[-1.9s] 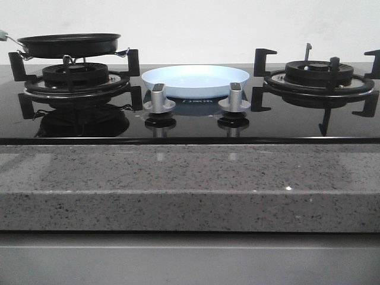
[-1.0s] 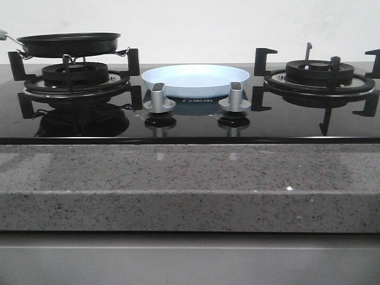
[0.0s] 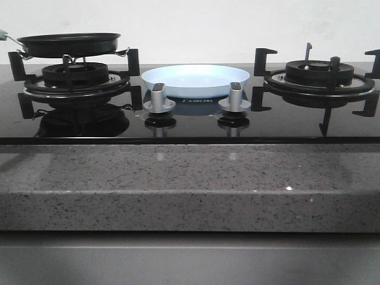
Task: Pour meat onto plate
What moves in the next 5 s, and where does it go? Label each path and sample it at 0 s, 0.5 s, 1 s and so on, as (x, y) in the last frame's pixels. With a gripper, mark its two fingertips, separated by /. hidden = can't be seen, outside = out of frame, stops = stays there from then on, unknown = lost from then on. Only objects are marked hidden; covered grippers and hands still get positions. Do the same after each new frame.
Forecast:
light blue plate: (195, 81) (195, 81) (195, 81) (195, 81) (195, 81) (195, 81) (195, 78) (194, 64) (194, 50) (180, 32) (193, 75)
robot's right gripper: outside outside outside (276, 15)/(309, 21) (242, 44)/(270, 51) (227, 57)/(251, 63) (226, 75)/(247, 79) (236, 78)/(237, 79) (237, 36)/(239, 36) (240, 14)/(241, 14) (250, 52)/(252, 52)

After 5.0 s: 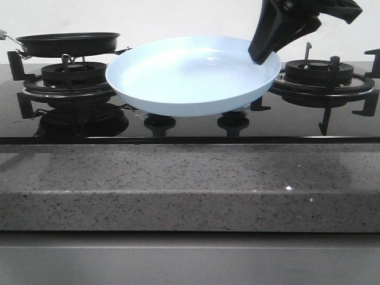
black frying pan: (69, 45) (69, 45) (69, 45) (69, 45) (69, 44) (67, 38) (73, 14) (110, 7) (162, 17) (171, 9) (159, 5)
brown meat pieces: hidden hidden hidden hidden hidden hidden hidden hidden (163, 22) (183, 57) (192, 76)
robot's left gripper: outside outside outside outside/(1, 22) outside/(5, 22) outside/(0, 23) outside outside outside outside outside

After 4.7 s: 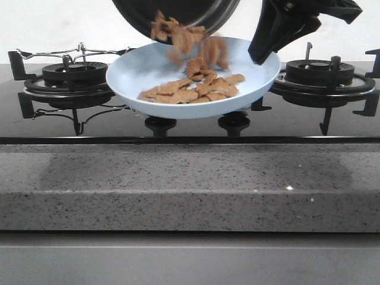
light blue plate: (194, 78) (194, 78) (194, 79) (194, 79) (194, 79) (194, 79) (194, 79) (194, 79) (194, 79) (196, 25) (196, 43)
black frying pan: (175, 6) (147, 4) (111, 5) (74, 16) (72, 26) (71, 37) (72, 43) stops
brown meat pieces: (192, 72) (192, 80) (193, 85) (193, 85) (193, 85) (193, 85) (193, 85) (193, 85) (193, 85) (194, 29) (194, 46)
robot's left gripper: outside outside outside outside outside (1, 33)/(2, 24) outside outside outside outside outside
robot's right gripper: (250, 52)/(252, 52) (250, 52)/(252, 52) (250, 52)/(252, 52) (250, 52)/(252, 52) (250, 52)/(252, 52) (250, 52)/(252, 52) (250, 52)/(252, 52) (250, 52)/(252, 52) (250, 52)/(252, 52) (251, 11)/(252, 12) (250, 26)/(252, 26)

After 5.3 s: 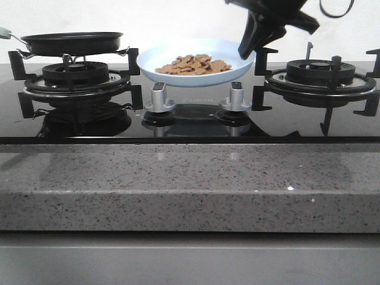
light blue plate: (196, 63) (194, 82) (192, 85) stops
brown meat pieces: (194, 66) (193, 82) (191, 86) stops
robot's right gripper: (240, 51)/(242, 51) (234, 65)/(241, 67) (239, 13)/(256, 19) outside outside outside outside outside outside outside outside

